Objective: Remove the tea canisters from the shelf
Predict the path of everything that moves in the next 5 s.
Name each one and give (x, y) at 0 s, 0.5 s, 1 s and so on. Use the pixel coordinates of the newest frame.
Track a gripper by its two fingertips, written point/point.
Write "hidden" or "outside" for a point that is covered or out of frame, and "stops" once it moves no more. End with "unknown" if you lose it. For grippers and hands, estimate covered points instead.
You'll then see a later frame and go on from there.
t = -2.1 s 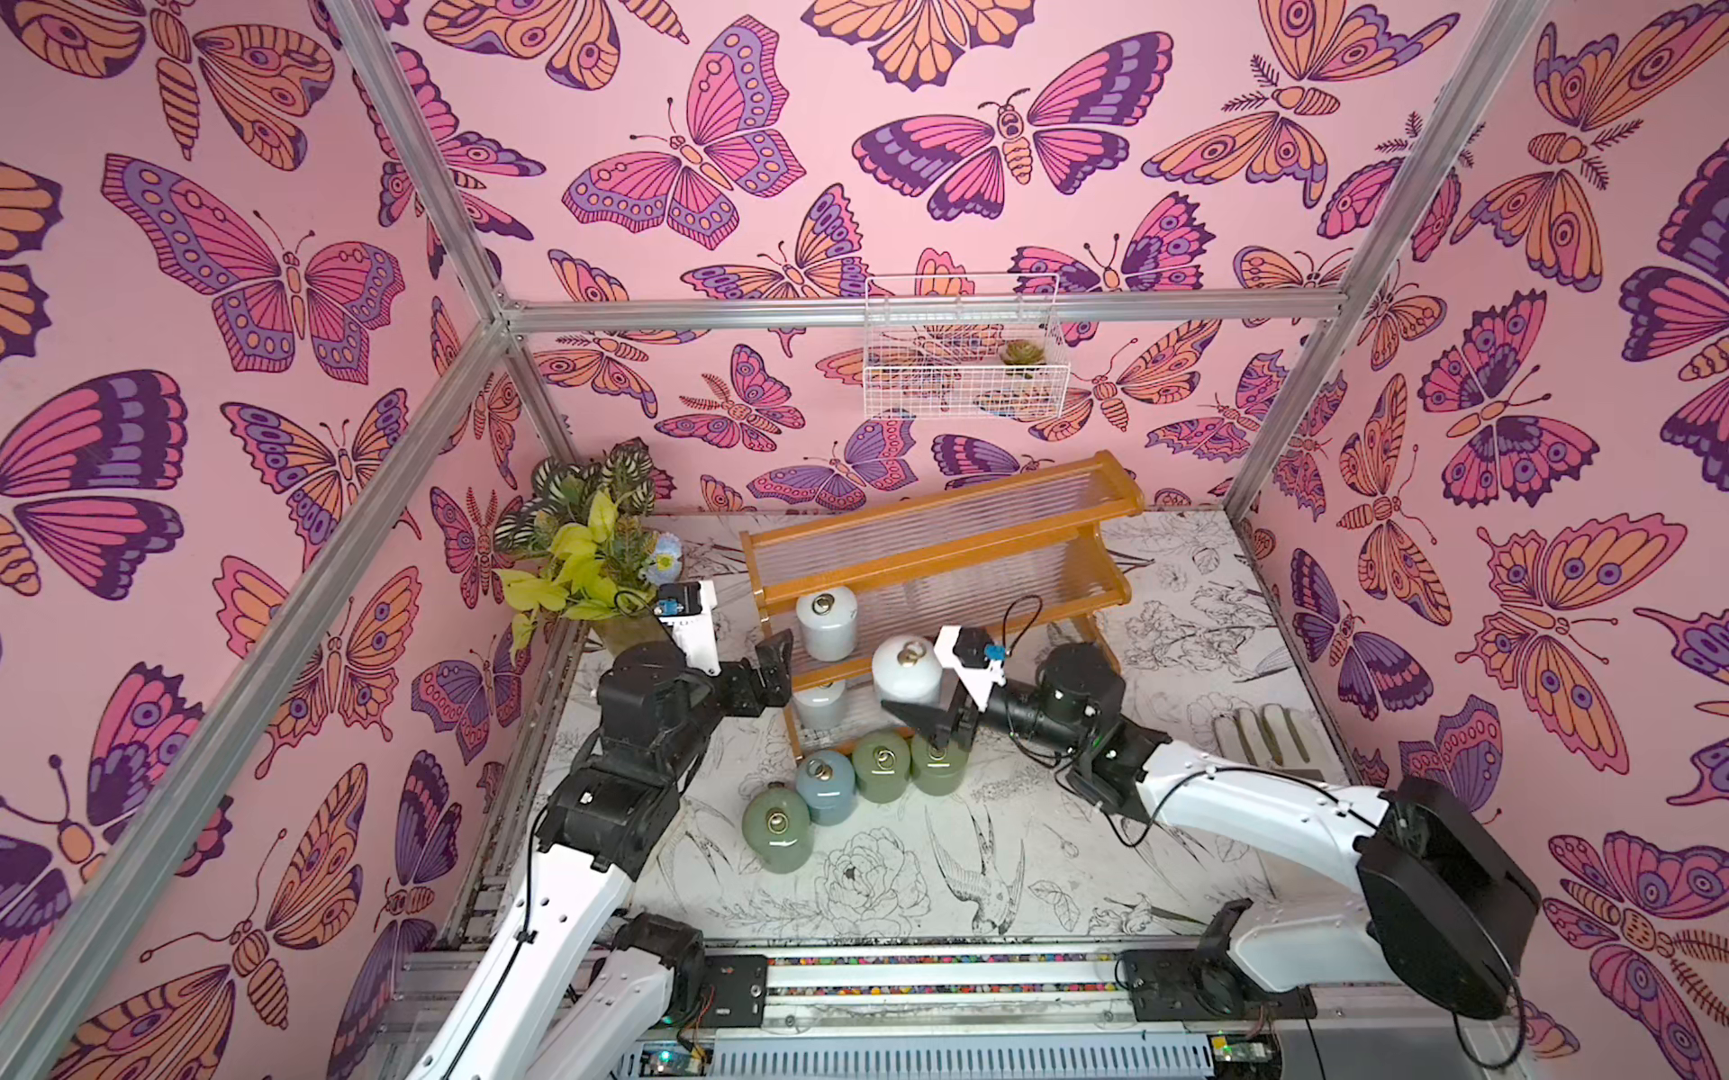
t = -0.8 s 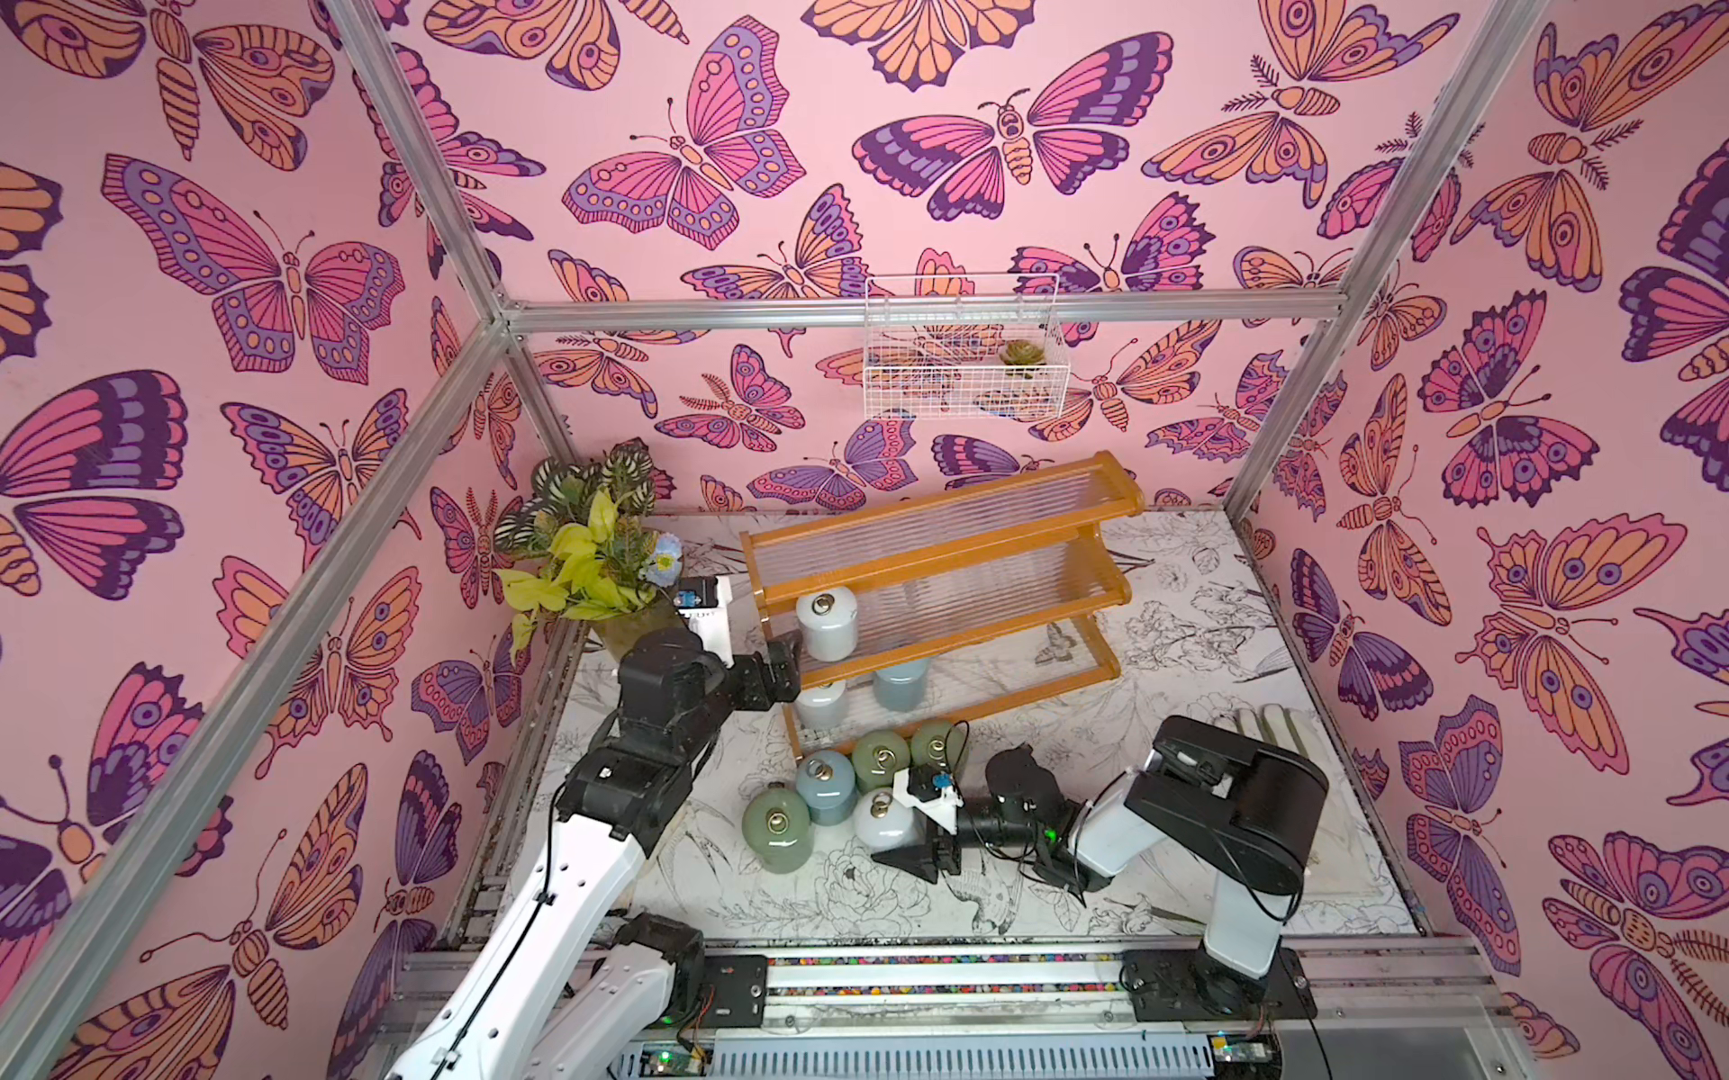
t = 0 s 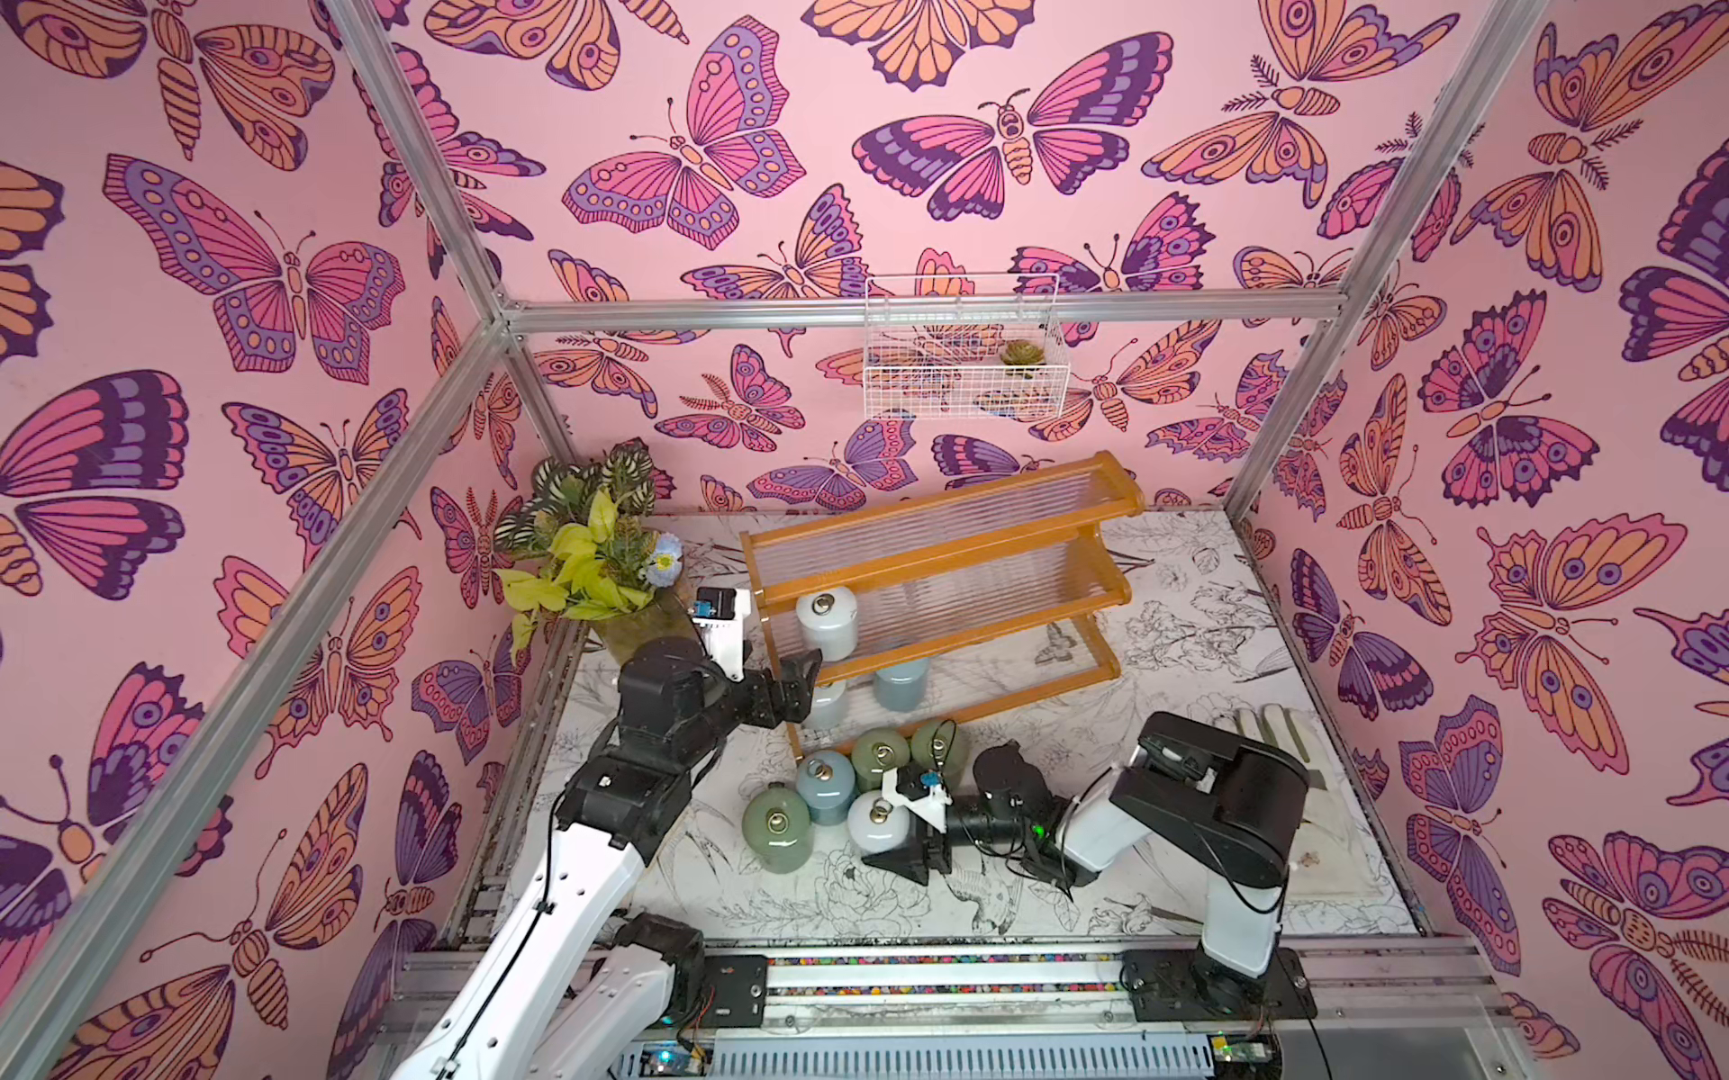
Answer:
white tea canister: (827, 624) (827, 624) (827, 624) (827, 624) (833, 626) (882, 643) (927, 678) (941, 782) (934, 798) stops
robot's right gripper: (865, 861)/(869, 799) (865, 851)/(869, 772) (841, 686)/(880, 619) (814, 644)/(855, 591) (804, 631)/(835, 589) (828, 637)/(860, 593) (907, 706)/(935, 652) (930, 814)/(951, 761) (914, 823)/(935, 771) stops

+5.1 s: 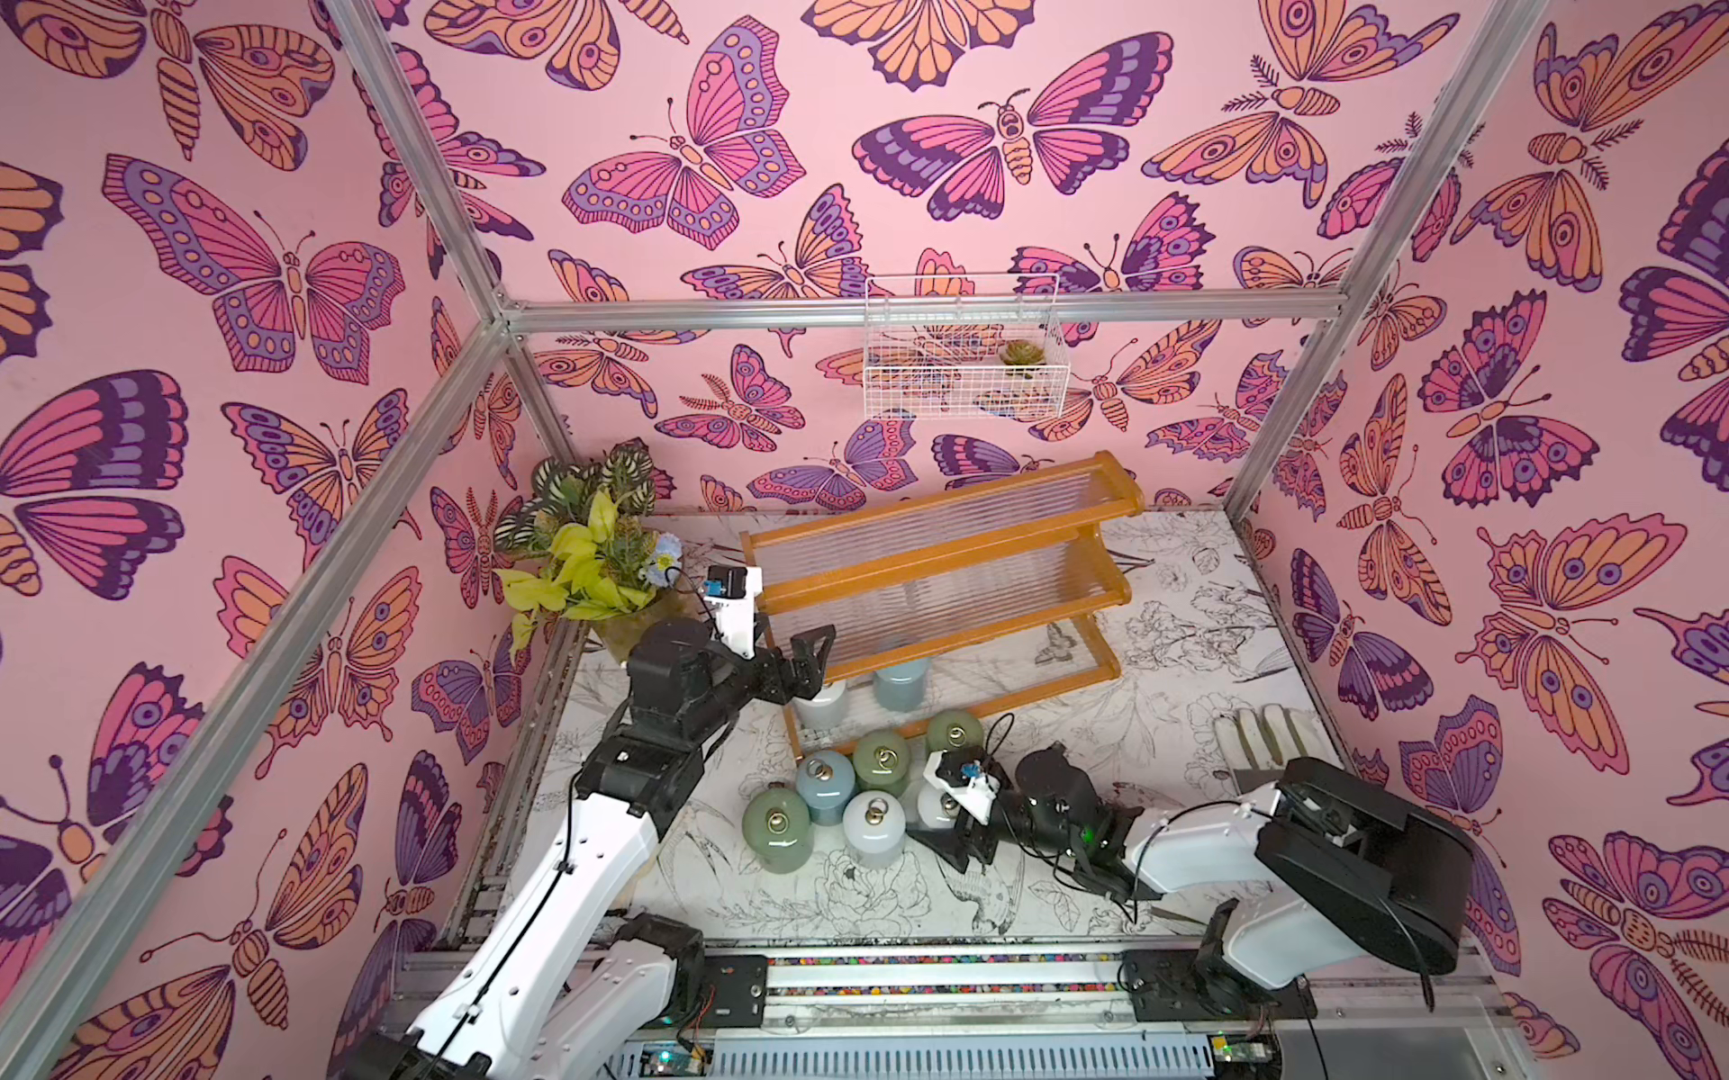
robot's right gripper: (909, 833)/(932, 768) (912, 821)/(939, 749) (943, 687)/(992, 649) (965, 673)/(1018, 645) (940, 656)/(993, 624) (918, 648)/(966, 615) (934, 626)/(977, 596) (905, 676)/(936, 634) (879, 682)/(919, 635) (864, 671)/(904, 626) (863, 661)/(893, 628)

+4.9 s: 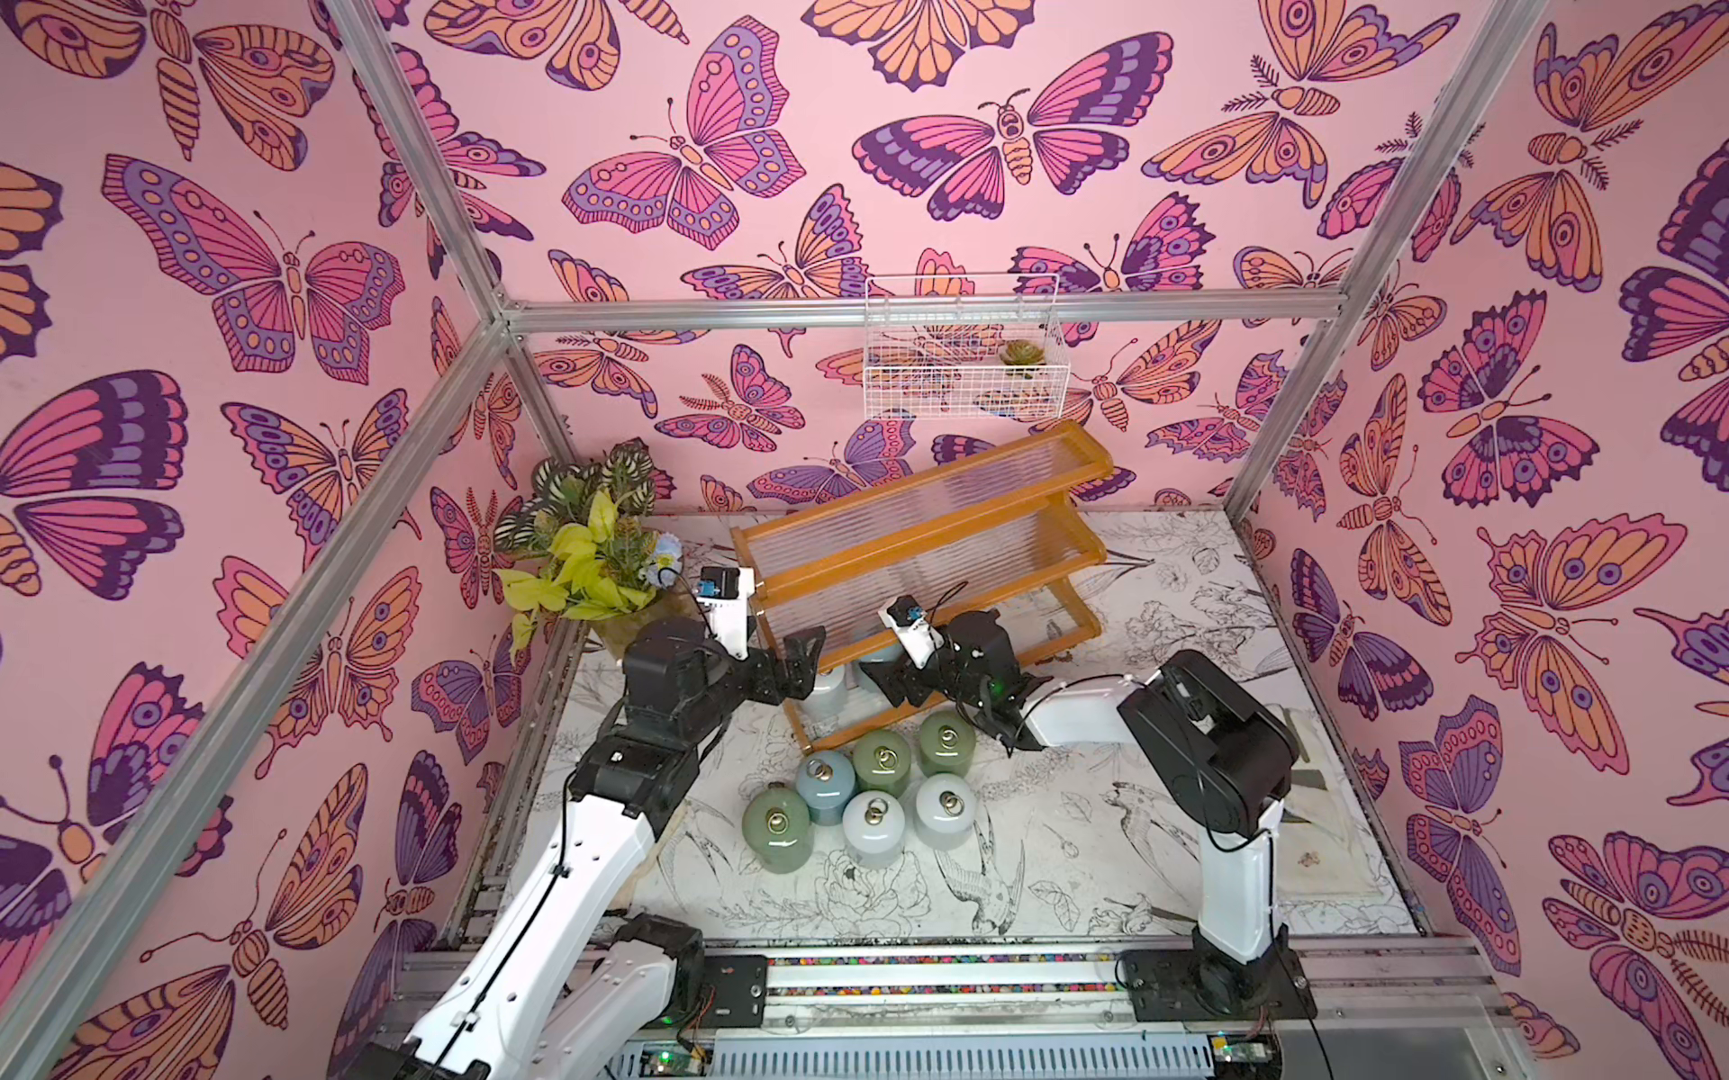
blue tea canister: (883, 664) (889, 664) (943, 648) (981, 640) (996, 658) (996, 705) (1002, 720) (1002, 729) hidden (1002, 729) (1002, 729)
robot's right gripper: (861, 664)/(896, 626) (867, 664)/(899, 629) (923, 642)/(963, 614) (963, 641)/(1010, 617) (975, 673)/(1022, 649) (977, 726)/(1024, 702) (979, 734)/(1038, 708) (974, 710)/(1035, 677) (875, 712)/(919, 661) (824, 717)/(854, 660) (813, 705)/(848, 655)

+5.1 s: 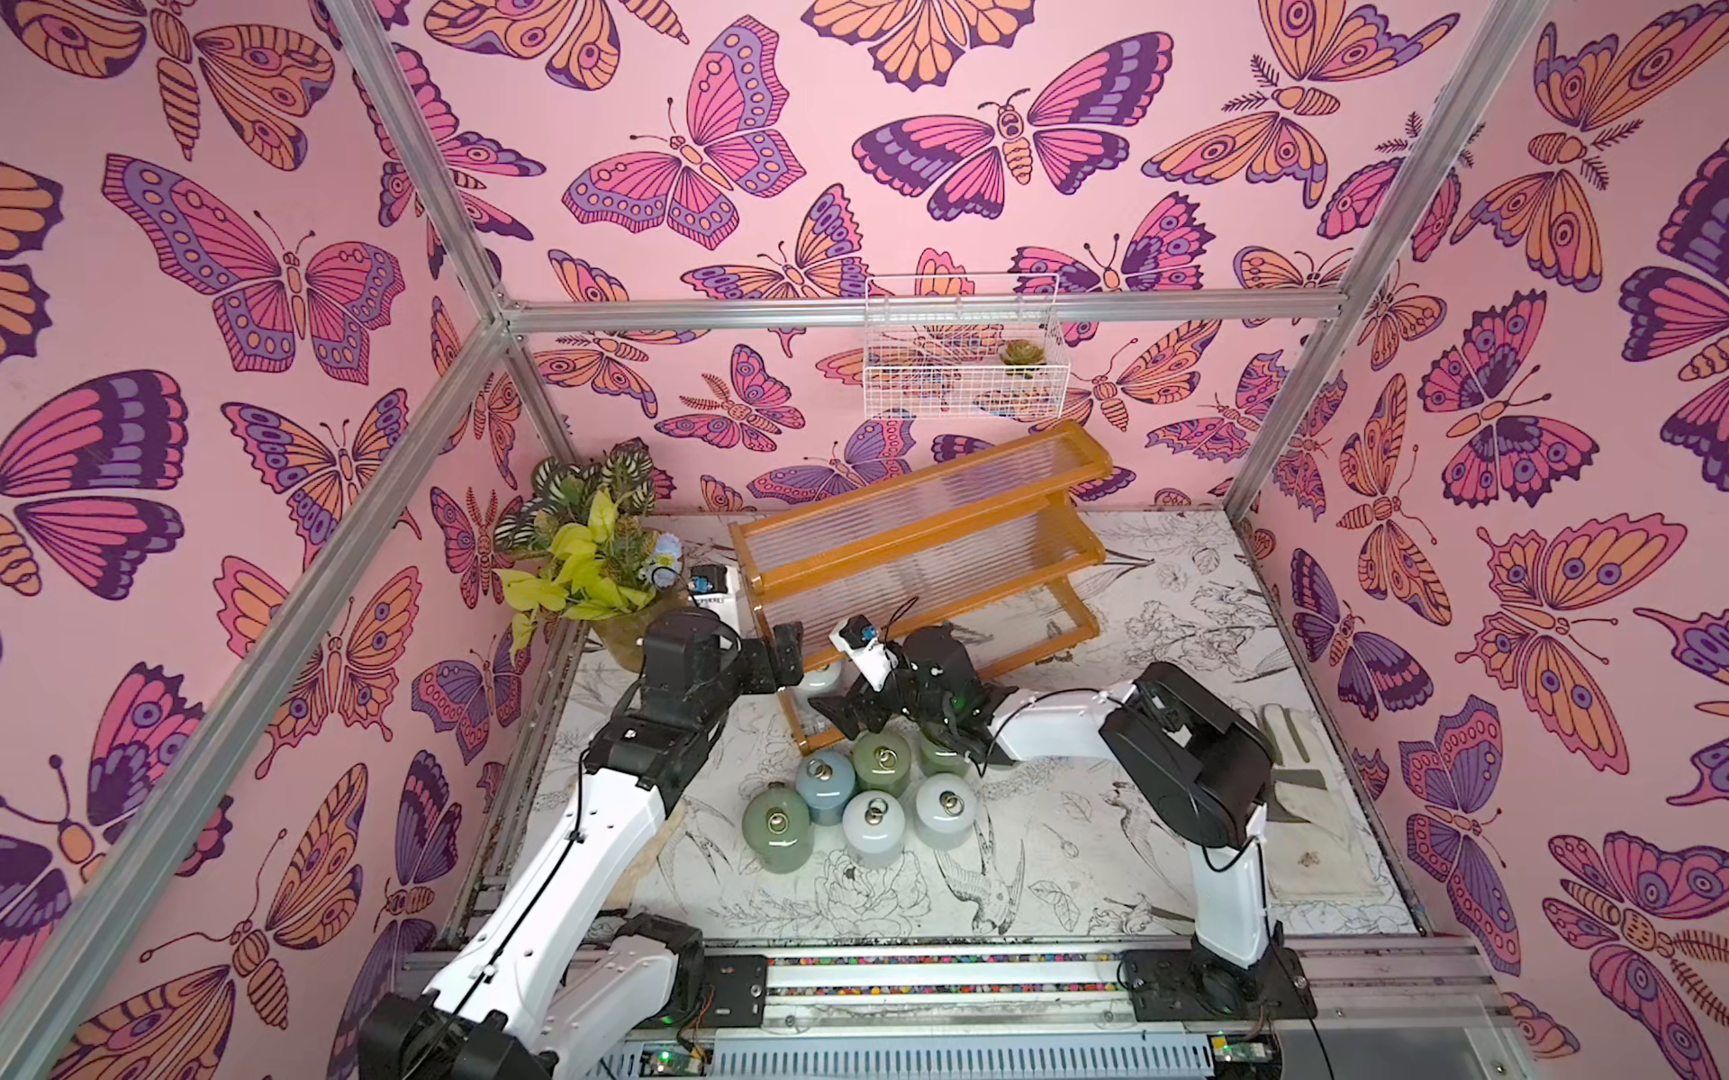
white tea canister: (821, 688) (819, 675) (822, 671) (825, 668) (840, 669) (907, 650) (971, 635) (1027, 642) (1054, 663) (1066, 690) (1069, 696)
robot's right gripper: (809, 701)/(845, 652) (794, 687)/(829, 640) (794, 669)/(838, 627) (792, 659)/(822, 628) (810, 669)/(844, 636) (885, 646)/(924, 619) (954, 627)/(999, 608) (1012, 631)/(1062, 622) (1036, 657)/(1088, 653) (1046, 680)/(1097, 681) (1046, 688)/(1102, 690)

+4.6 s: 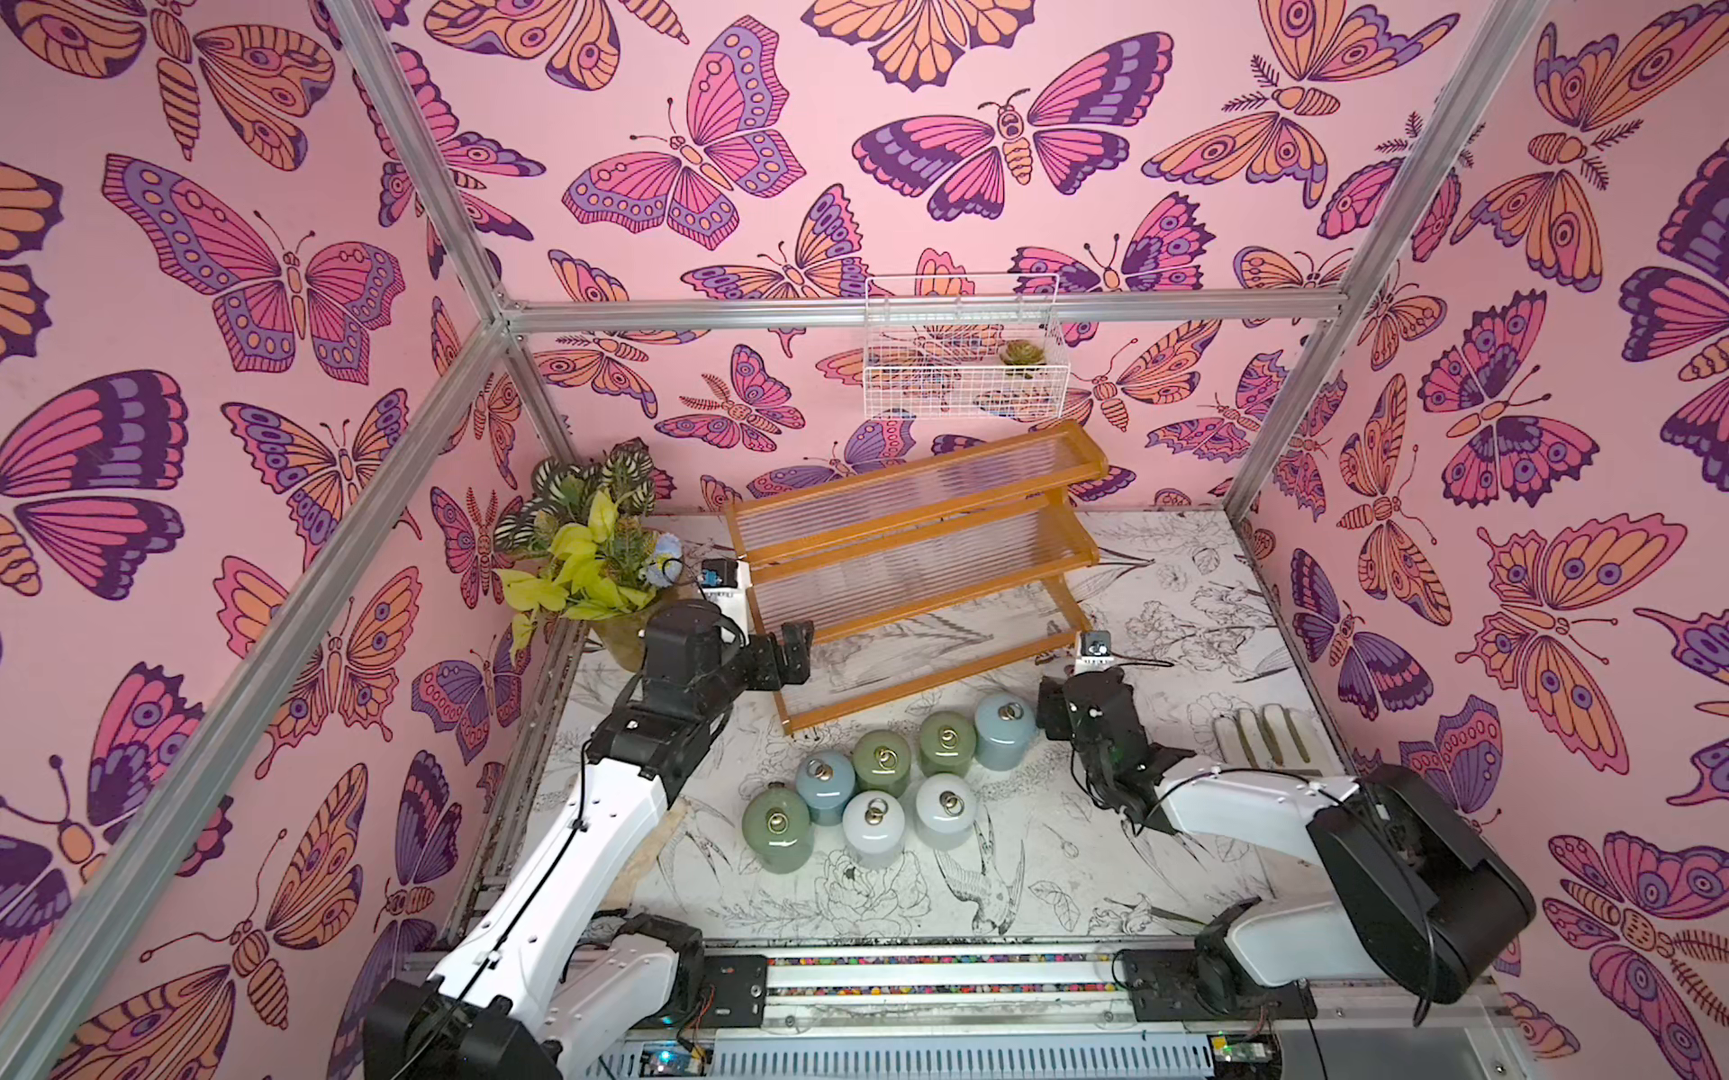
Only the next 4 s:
robot's left gripper: (743, 626)/(812, 626) (743, 625)/(811, 626) (731, 627)/(802, 625) (665, 675)/(739, 648) (644, 743)/(701, 698) (640, 709)/(701, 674) (641, 695)/(704, 673) (667, 677)/(735, 669) (662, 662)/(730, 652)
robot's right gripper: (1046, 681)/(1097, 682) (1045, 688)/(1105, 690) (1056, 658)/(1127, 664) (1134, 615)/(1208, 629) (1197, 630)/(1270, 649) (1124, 681)/(1185, 687) (1119, 647)/(1184, 650) stops

